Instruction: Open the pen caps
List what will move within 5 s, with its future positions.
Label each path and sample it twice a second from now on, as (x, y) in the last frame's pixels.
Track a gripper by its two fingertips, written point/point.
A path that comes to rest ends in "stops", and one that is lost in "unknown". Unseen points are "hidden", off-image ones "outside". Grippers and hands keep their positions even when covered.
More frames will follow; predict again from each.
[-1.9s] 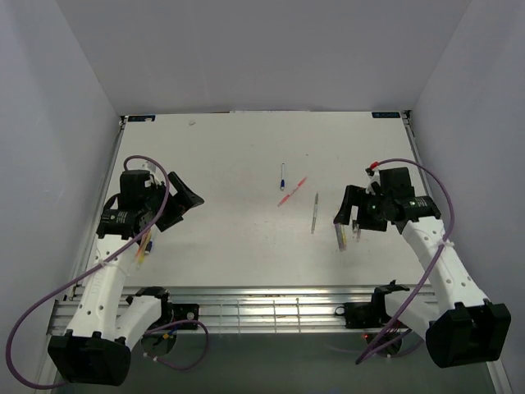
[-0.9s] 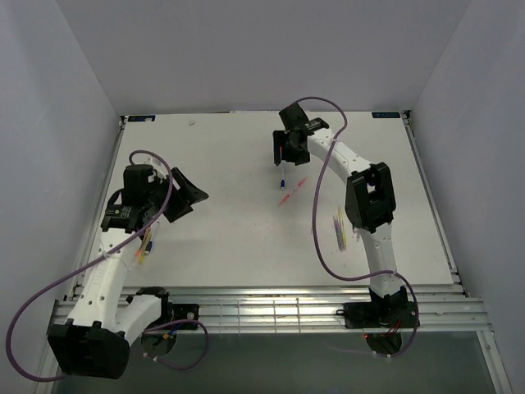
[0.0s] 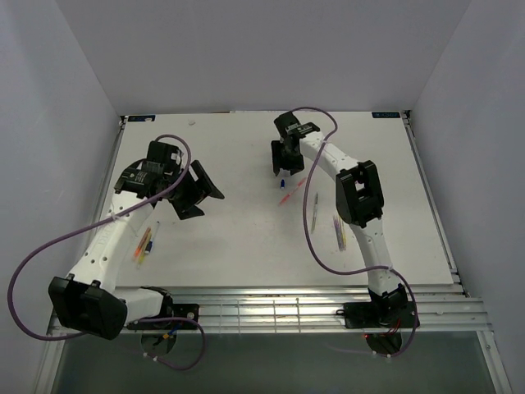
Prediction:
thin white pen with blue tip: (282, 176) (282, 176) (274, 176) (257, 172) (251, 179) (249, 181) (248, 184) (246, 186) (243, 186) (241, 180) (248, 175)
blue pen cap: (282, 185) (282, 185) (276, 187) (262, 185) (256, 194) (254, 195) (252, 197) (249, 200) (246, 200) (244, 205) (243, 213)
robot's left gripper: (204, 211)/(222, 196) (204, 212)/(224, 197) (224, 205)/(241, 193) (244, 194)/(256, 182) (253, 197)/(262, 187) (256, 198)/(261, 192) (257, 197)/(259, 195) (256, 202)/(258, 199) (249, 201)/(252, 199) (253, 211)/(256, 208) (247, 216)/(250, 214)
robot's right gripper: (277, 175)/(291, 174) (283, 177)/(288, 176) (280, 179)/(280, 179) (257, 177)/(258, 177) (251, 181)/(251, 181) (249, 182)/(249, 183) (246, 184)/(246, 185) (246, 188)/(246, 188) (239, 186)/(240, 187) (243, 172)/(243, 173) (248, 179)/(249, 179)

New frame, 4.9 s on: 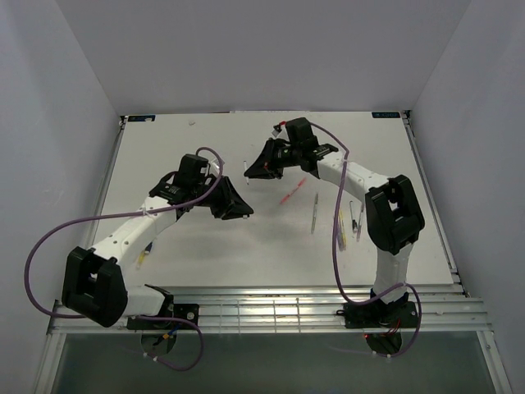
thin white pen with blue tip: (246, 172) (261, 190) (263, 199) (265, 207) stops
blue pen cap: (244, 213) (235, 213) stops
robot's left gripper: (250, 214)/(252, 211) (238, 216)/(241, 214) (231, 213)/(234, 212) (229, 213)/(232, 212) (226, 214)/(235, 211) (222, 216)/(234, 212) (222, 200)/(235, 194) (230, 206)/(243, 199) (230, 210)/(243, 203) stops
robot's right gripper: (246, 174)/(247, 175) (259, 190)/(259, 191) (265, 203)/(265, 203) (266, 210)/(267, 210) (265, 212)/(268, 212) (262, 208)/(270, 209) (270, 171)/(291, 175) (292, 174)/(307, 179) (288, 187)/(302, 191) (288, 192)/(300, 196) (293, 194)/(294, 194)

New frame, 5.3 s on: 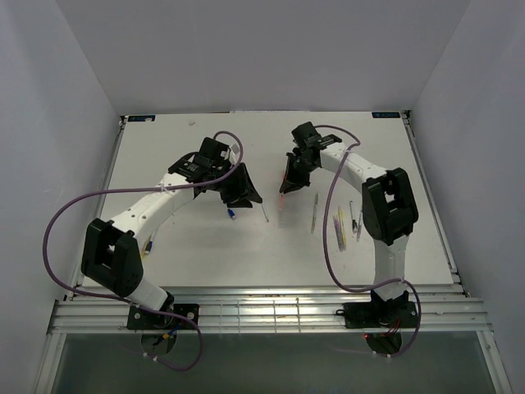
red-pink highlighter pen: (283, 190) (268, 188) (266, 189) (267, 189) (268, 190) (267, 191) (265, 194) (264, 197) stops
robot's left gripper: (253, 205)/(262, 201) (267, 208)/(275, 204) (270, 214)/(277, 210) (267, 219)/(276, 214) (261, 224)/(270, 220) (264, 221)/(269, 219) (267, 214)/(272, 212) (269, 215)/(271, 214) (268, 217)/(270, 216) stops
robot's right gripper: (282, 192)/(282, 192) (266, 189)/(266, 189) (265, 190)/(265, 191) (266, 192)/(266, 192) (267, 193)/(267, 193) (265, 193)/(265, 193) (263, 197)/(264, 197) (263, 199)/(263, 199) stops

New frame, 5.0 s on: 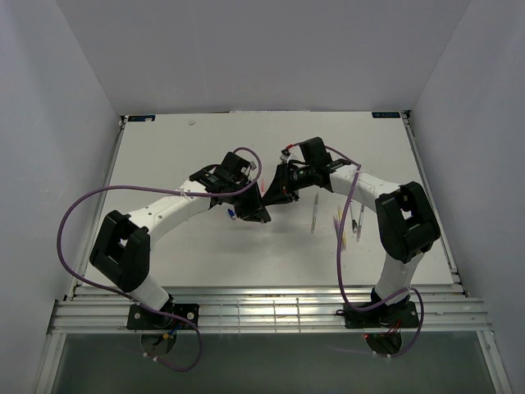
red-pink highlighter pen: (263, 200) (262, 201) (261, 201) (261, 201) (261, 200) (267, 181) (276, 158) (277, 190) (278, 199) (279, 209) (271, 210)
robot's left gripper: (267, 220)/(269, 219) (266, 219)/(268, 218) (266, 219)/(269, 218) (261, 221)/(268, 218) (264, 220)/(266, 219) (265, 219)/(266, 218) (261, 231)/(262, 230) (234, 238)/(235, 237) (218, 241)/(219, 241) (219, 221)/(220, 221) (220, 217)/(221, 217)
robot's right gripper: (261, 201)/(263, 203) (258, 201)/(262, 204) (253, 205)/(254, 206) (254, 207)/(255, 208) (254, 206)/(255, 207) (255, 203)/(256, 203) (272, 154)/(272, 155) (274, 201)/(275, 202) (281, 209)/(282, 209) (279, 219)/(281, 219) (274, 215)/(277, 215)

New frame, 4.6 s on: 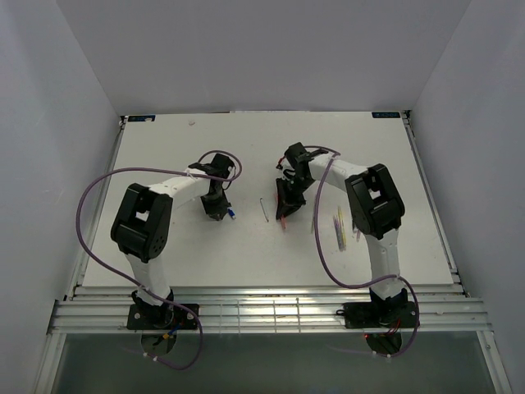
thin white pen with blue tip: (264, 210) (261, 210) (253, 210) (244, 211) (238, 211) stops
red-pink highlighter pen: (280, 212) (269, 210) (257, 209) (254, 209) (249, 209) stops
grey-green pen: (315, 213) (315, 213) (315, 213) (315, 213) (315, 213) (315, 213) (316, 213) (292, 198) (270, 183) (266, 182) (262, 182)
robot's left gripper: (219, 218)/(220, 218) (219, 217)/(222, 217) (219, 218)/(226, 215) (214, 230)/(224, 226) (221, 218)/(231, 213) (224, 212)/(234, 208) (232, 208)/(241, 204) (252, 198)/(259, 195) (263, 201)/(269, 198) (266, 204)/(272, 201) (268, 204)/(270, 203)
robot's right gripper: (278, 218)/(280, 218) (272, 215)/(278, 215) (271, 212)/(280, 212) (284, 192)/(297, 191) (307, 196)/(320, 197) (314, 203)/(320, 204) (316, 213)/(318, 213) (293, 195)/(294, 195) (269, 183)/(269, 183) (263, 180)/(263, 181) (260, 179)/(263, 182)

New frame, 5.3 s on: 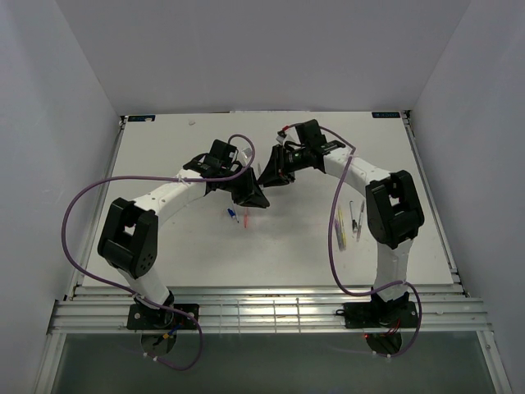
grey-green pen: (261, 183) (259, 185) (260, 172) (268, 155) (268, 181) (264, 192) (260, 204) (259, 207) (256, 212) (249, 214) (243, 214)
robot's left gripper: (268, 205)/(269, 205) (266, 206)/(268, 205) (259, 195)/(260, 194) (257, 220)/(259, 220) (220, 219)/(222, 218) (209, 221)/(211, 221) (212, 215)/(214, 215) (213, 214)/(219, 213) (212, 216)/(219, 214) (211, 217)/(219, 215) (212, 211)/(220, 209)
robot's right gripper: (257, 183)/(260, 186) (256, 186)/(257, 187) (252, 173)/(253, 173) (266, 158)/(267, 158) (264, 202)/(265, 203) (260, 204)/(261, 204) (258, 206)/(259, 206) (258, 208)/(259, 208) (258, 213)/(259, 213) (255, 210)/(261, 211) (282, 191)/(289, 193)

